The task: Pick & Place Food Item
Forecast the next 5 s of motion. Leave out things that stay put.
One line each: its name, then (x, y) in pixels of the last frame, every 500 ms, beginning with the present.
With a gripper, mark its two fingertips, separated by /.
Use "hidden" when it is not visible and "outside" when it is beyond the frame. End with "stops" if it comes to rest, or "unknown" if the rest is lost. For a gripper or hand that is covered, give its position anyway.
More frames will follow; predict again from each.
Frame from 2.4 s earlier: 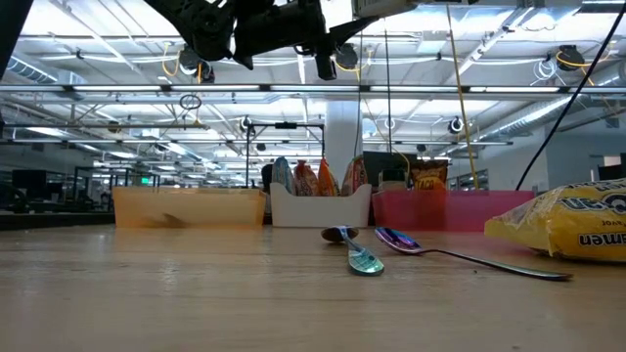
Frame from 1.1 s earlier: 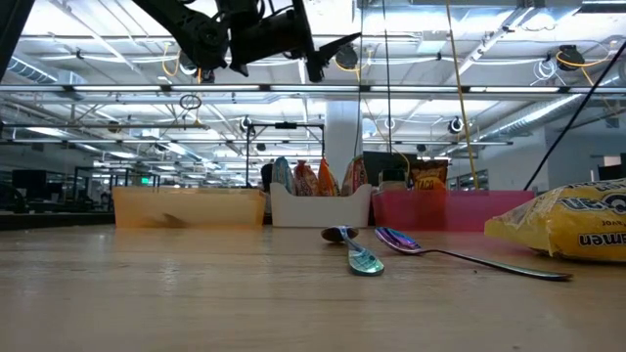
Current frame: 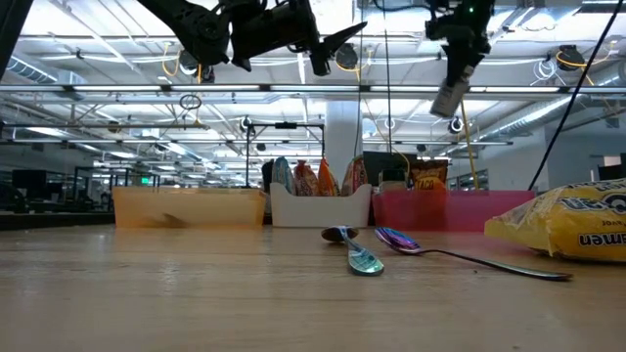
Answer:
white-labelled spice jar: (452, 94) (459, 120) (455, 139) (454, 155) (456, 170) (459, 185) (458, 189) (458, 193) stops
robot's right gripper: (446, 83)/(452, 84) (462, 112)/(464, 113) (458, 131)/(458, 132) (451, 143)/(451, 143) (468, 166)/(465, 165) (471, 180)/(467, 179) (470, 187)/(466, 186) stops

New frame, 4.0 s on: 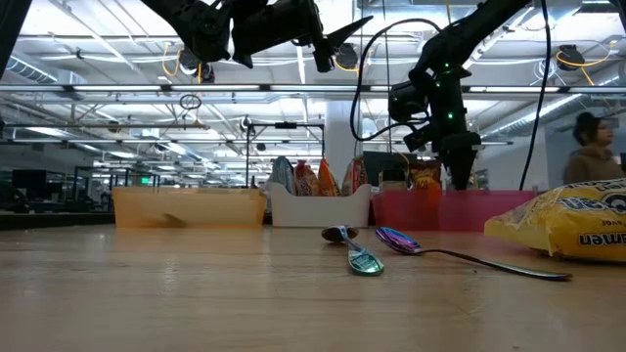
robot's left gripper: (371, 15)/outside (371, 15)/outside (371, 15)/outside (371, 16)/outside (372, 16)/outside (372, 16)/outside (372, 16)/outside (369, 9)/outside outside outside (301, 9)/outside
robot's right gripper: (467, 188)/(463, 186) (467, 188)/(462, 186) (467, 188)/(462, 186) (467, 188)/(462, 186) (467, 188)/(463, 186) (469, 188)/(461, 185) (482, 182)/(473, 180) (447, 126)/(453, 127) (388, 24)/(393, 64) (391, 27)/(385, 82) (384, 42)/(383, 94)

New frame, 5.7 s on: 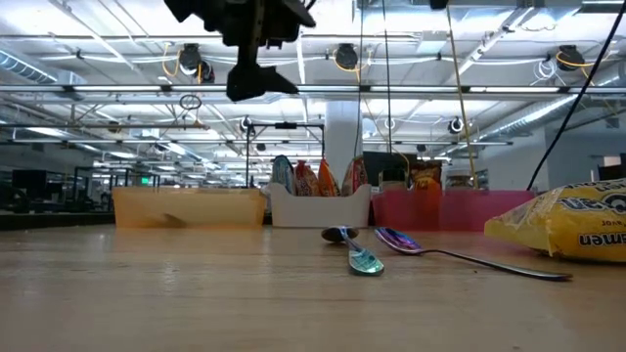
iridescent metal spoon: (354, 248) (354, 248) (354, 248) (354, 248) (355, 248) (356, 248) (356, 248) (363, 246) (369, 216) (368, 111) (375, 14)
robot's left gripper: (298, 87)/(310, 21) (287, 90)/(318, 29) (284, 135)/(330, 88) (311, 220)/(366, 176) (322, 244)/(373, 206) (330, 251)/(379, 214) (331, 258)/(370, 229) (321, 263)/(338, 253) (338, 253)/(340, 252) (360, 134)/(361, 133) outside
robot's right gripper: outside outside/(445, 23) outside/(470, 46) outside/(475, 48) outside/(476, 50) outside/(477, 56) outside/(479, 60) outside/(480, 64) outside/(482, 63) outside/(483, 56) outside/(432, 30)

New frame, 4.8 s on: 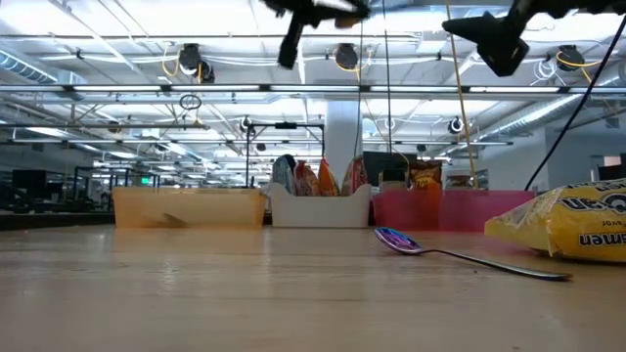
iridescent metal spoon: (375, 14) hidden hidden hidden hidden hidden hidden (423, 28) (420, 31) (417, 33) (415, 35)
robot's left gripper: (367, 35)/(367, 35) (377, 1)/(378, 0) (378, 0)/outside (377, 5)/(378, 3) (380, 3)/outside (379, 16)/outside outside (377, 3)/outside (377, 16)/outside (370, 38)/(371, 9) (354, 53)/(362, 22)
robot's right gripper: outside/(453, 32) outside/(414, 29) outside/(402, 40) outside/(403, 8) (404, 4)/(404, 4) (397, 14)/(397, 14) (411, 44)/(411, 44) (447, 48)/(447, 48) (440, 54)/(440, 54) (439, 52)/(439, 52) (441, 49)/(441, 49)

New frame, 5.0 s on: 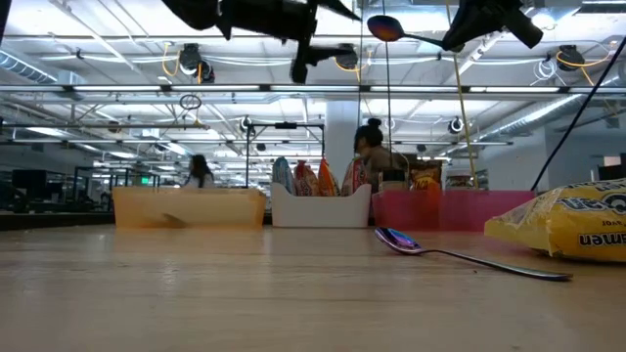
iridescent metal spoon: (415, 35) (420, 44) (415, 30) (410, 16) (408, 12) (408, 10) (408, 7) (400, 10) (361, 35) (283, 79) (262, 93)
robot's left gripper: (354, 53)/(362, 22) outside outside outside outside outside outside outside (350, 12)/(350, 12) (266, 55)/(266, 55) (240, 52)/(240, 52)
robot's right gripper: (441, 49)/(441, 49) (454, 61)/(454, 61) (439, 48)/(439, 48) (435, 39)/(435, 39) (431, 32)/(431, 32) (430, 33)/(430, 33) (428, 31)/(428, 31) (426, 24)/(425, 23) (433, 1)/outside (437, 1)/outside outside

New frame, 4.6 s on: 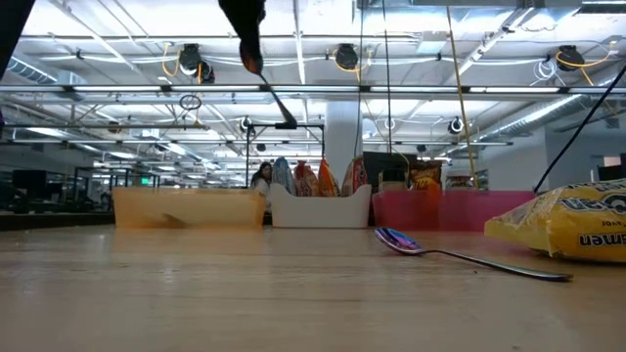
iridescent metal spoon: (268, 85) (259, 96) (251, 107) (233, 129) (213, 158) (207, 179) (197, 194) (186, 207) (181, 219) stops
translucent orange bin: (189, 207) (189, 207) (189, 207) (189, 207) (189, 207) (189, 207) (186, 208) (179, 208) stops
robot's left gripper: (252, 59)/(252, 59) (241, 47)/(241, 47) (239, 54)/(239, 54) (225, 98)/(225, 97) (197, 124)/(197, 123) (196, 148)/(196, 148) (190, 170)/(190, 170) (179, 186)/(180, 185) (173, 193)/(180, 185) (214, 123)/(217, 106) (238, 5)/outside

